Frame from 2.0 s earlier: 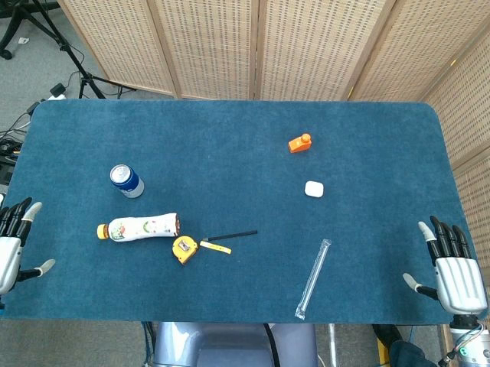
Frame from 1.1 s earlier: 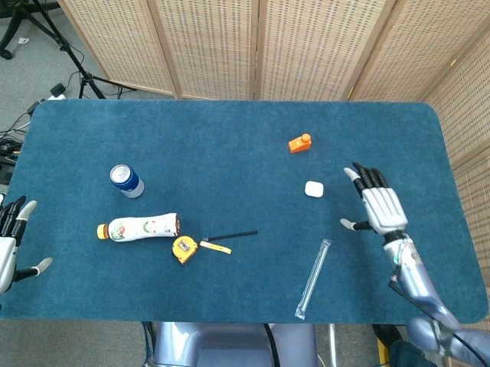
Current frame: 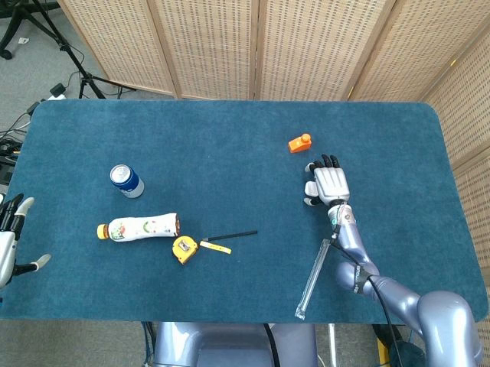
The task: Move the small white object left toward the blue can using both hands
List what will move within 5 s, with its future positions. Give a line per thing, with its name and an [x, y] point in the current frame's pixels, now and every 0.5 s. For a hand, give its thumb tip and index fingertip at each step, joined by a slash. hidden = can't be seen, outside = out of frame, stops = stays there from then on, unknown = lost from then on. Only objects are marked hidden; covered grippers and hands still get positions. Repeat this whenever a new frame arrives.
small white earbud case: [314, 189] [315, 190] [284, 192] [250, 194] [235, 220] [240, 227] stops
left robot hand: [50, 256]/[33, 199] [47, 255]/[30, 197] [49, 256]/[31, 198] [44, 255]/[25, 196] [44, 255]/[25, 196] [44, 255]/[28, 197] [49, 257]/[33, 199] [71, 260]/[67, 202] [130, 258]/[145, 203] [201, 248]/[217, 195] [238, 243]/[250, 192]
right robot hand: [305, 200]/[306, 170] [305, 200]/[309, 177] [274, 202]/[275, 180] [240, 204]/[241, 183] [227, 231]/[221, 208] [234, 242]/[223, 210] [266, 246]/[247, 199] [339, 247]/[332, 196] [387, 272]/[401, 219] [401, 263]/[423, 208] [405, 261]/[428, 206]

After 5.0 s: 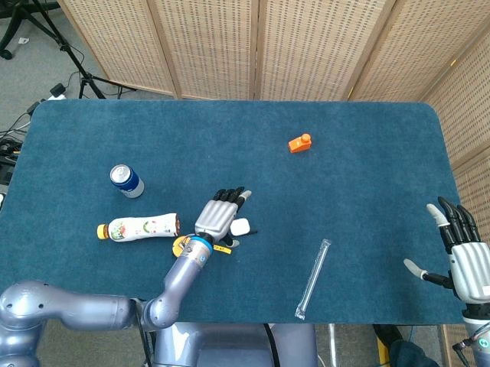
small white earbud case: [240, 227] [240, 227] [240, 227] [240, 224] [240, 222] [238, 212] [198, 201] [126, 203] [109, 209] [114, 206] [131, 209]
left robot hand: [238, 243]/[250, 192] [237, 241]/[243, 193] [243, 242]/[248, 208] [243, 236]/[243, 206] [243, 234]/[245, 206] [239, 225]/[241, 197] [198, 214]/[201, 187] [129, 216]/[128, 189] [111, 221]/[112, 198] [116, 217]/[114, 194] [116, 215]/[112, 189]
right robot hand: [405, 261]/[428, 206] [407, 260]/[431, 204] [407, 259]/[431, 203] [408, 258]/[433, 203] [409, 258]/[434, 202] [408, 258]/[433, 202] [403, 261]/[425, 205] [395, 265]/[414, 210] stops

